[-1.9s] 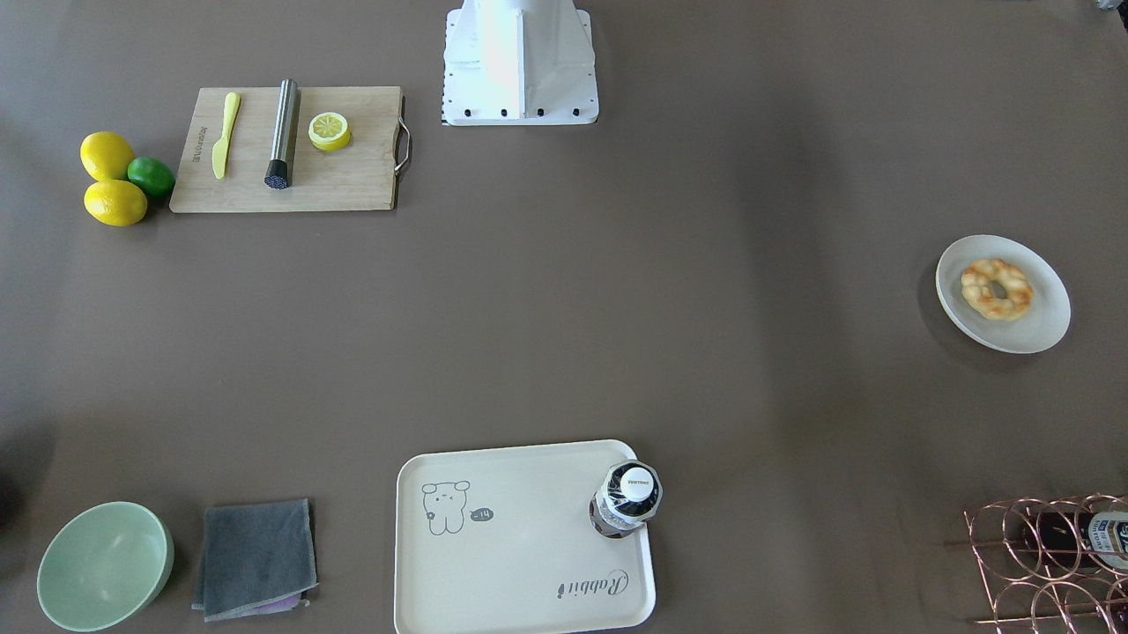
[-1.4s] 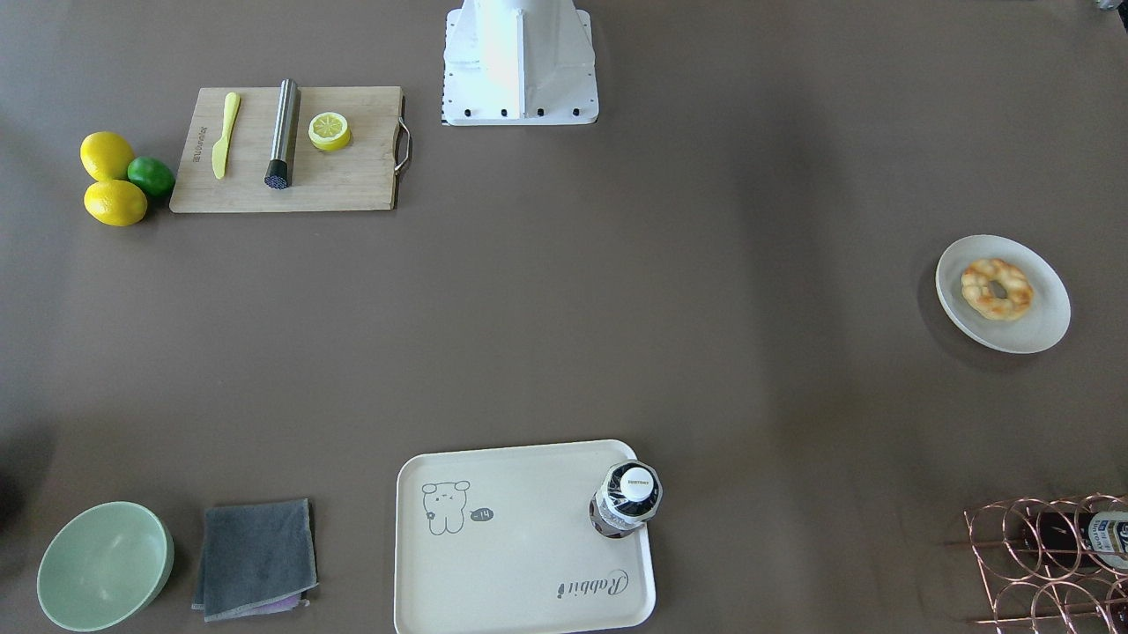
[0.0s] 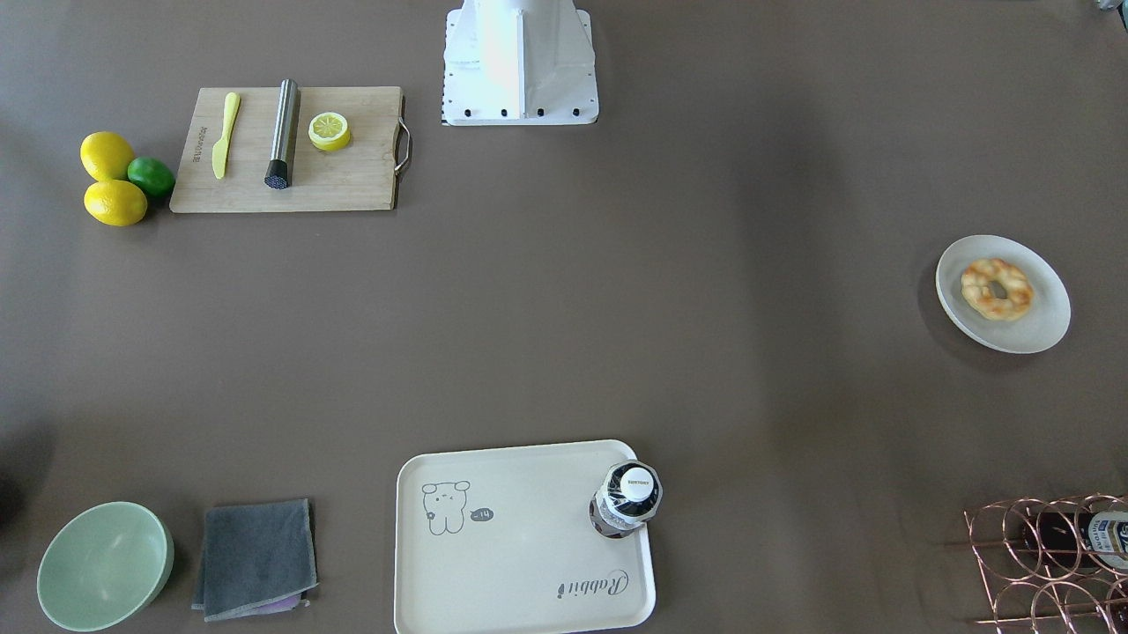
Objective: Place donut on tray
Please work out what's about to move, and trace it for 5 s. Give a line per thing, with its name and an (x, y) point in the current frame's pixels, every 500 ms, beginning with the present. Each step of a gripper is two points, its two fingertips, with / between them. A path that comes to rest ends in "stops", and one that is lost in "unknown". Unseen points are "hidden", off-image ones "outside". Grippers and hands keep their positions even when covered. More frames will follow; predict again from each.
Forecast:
white plate: (1003, 294) (1003, 294) (1003, 294) (1003, 294) (1003, 294) (1001, 295) (985, 302) (956, 311) (870, 323) (763, 308) (650, 285)
golden donut: (996, 289) (996, 289) (996, 289) (996, 289) (1003, 286) (1007, 284) (981, 295) (943, 306) (858, 320) (754, 307) (645, 288)
robot's left gripper: outside outside/(1120, 209) outside/(1099, 254) outside/(1071, 279) (1107, 287)/(1051, 283) (1086, 290)/(1038, 285) (1059, 288)/(1056, 288) (1035, 300)/(1032, 300) (960, 311)/(958, 311) (801, 269)/(800, 269) (668, 251)/(666, 251)
robot's right gripper: outside outside outside outside outside outside outside outside outside (42, 249)/outside (215, 264)/(143, 273)

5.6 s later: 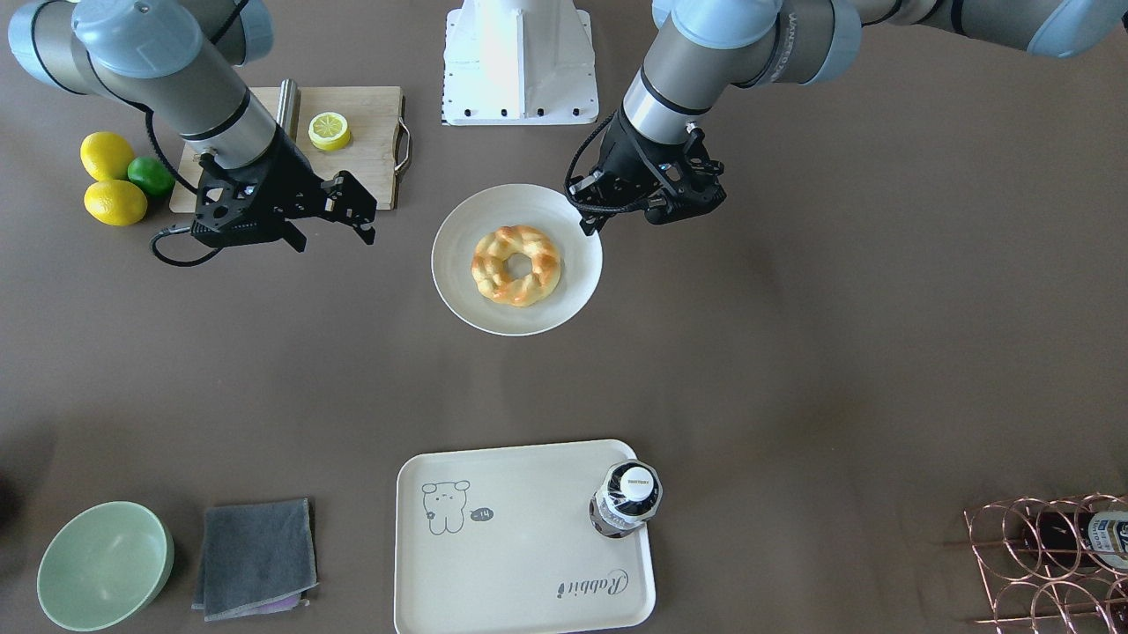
white plate: (516, 259) (503, 252) (491, 246) (488, 243) (484, 241) (482, 236) (484, 282) (489, 371) (493, 455) (490, 499) (488, 535)
golden donut: (516, 266) (503, 259) (491, 253) (487, 250) (483, 246) (481, 242) (484, 287) (488, 373) (491, 455) (488, 498) (486, 534)
robot's left gripper: (592, 230)/(590, 230) (570, 224)/(568, 224) (565, 218)/(563, 218) (559, 211)/(556, 212) (556, 210)/(554, 210) (561, 205)/(544, 209) (598, 202)/(542, 216) (647, 210)/(594, 225) (680, 208)/(625, 220) (698, 197)/(641, 211) (698, 195)/(641, 209)
robot's right gripper: (372, 241)/(308, 248) (425, 230)/(362, 236) (424, 234)/(367, 239) (416, 235)/(387, 237) (406, 230)/(404, 230) (406, 228)/(404, 228) (398, 239)/(396, 239) (409, 336)/(407, 335) (422, 411)/(420, 410) (424, 459)/(422, 458) (436, 476)/(434, 474)

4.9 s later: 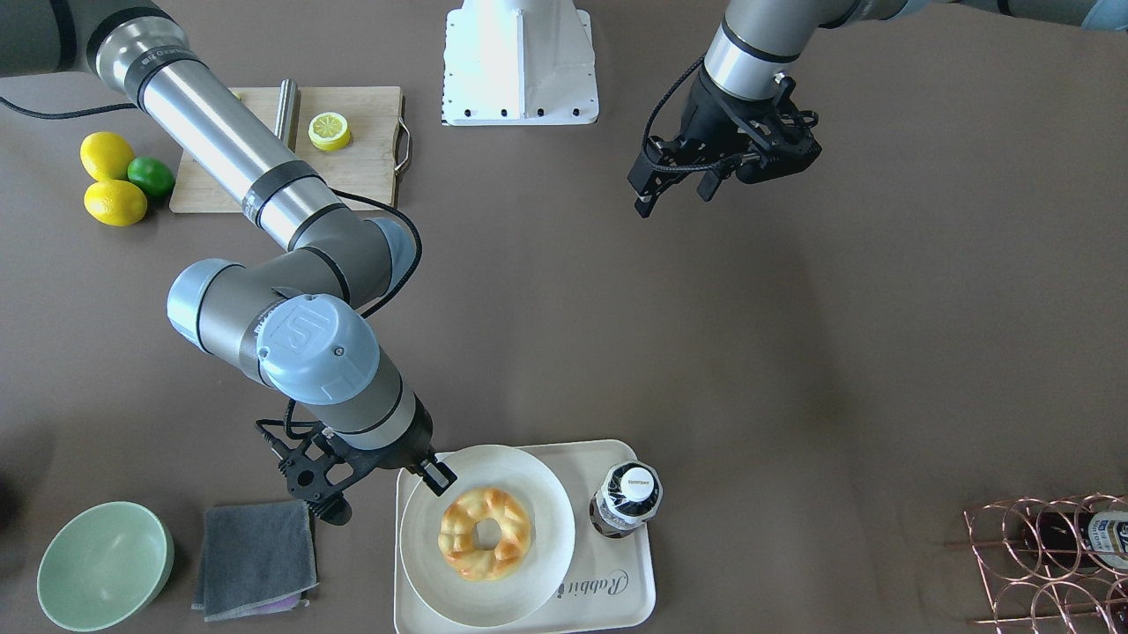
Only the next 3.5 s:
robot's left gripper: (698, 195)/(641, 209) (697, 196)/(641, 210) (701, 199)/(644, 213) (767, 213)/(700, 222) (887, 227)/(812, 224) (1043, 218)/(964, 206) outside/(1084, 173) outside/(1102, 171)
robot's right gripper: (431, 474)/(430, 473) (444, 478)/(442, 476) (468, 488)/(435, 463) (410, 434)/(345, 407) (245, 353)/(165, 343) (53, 312)/outside outside outside

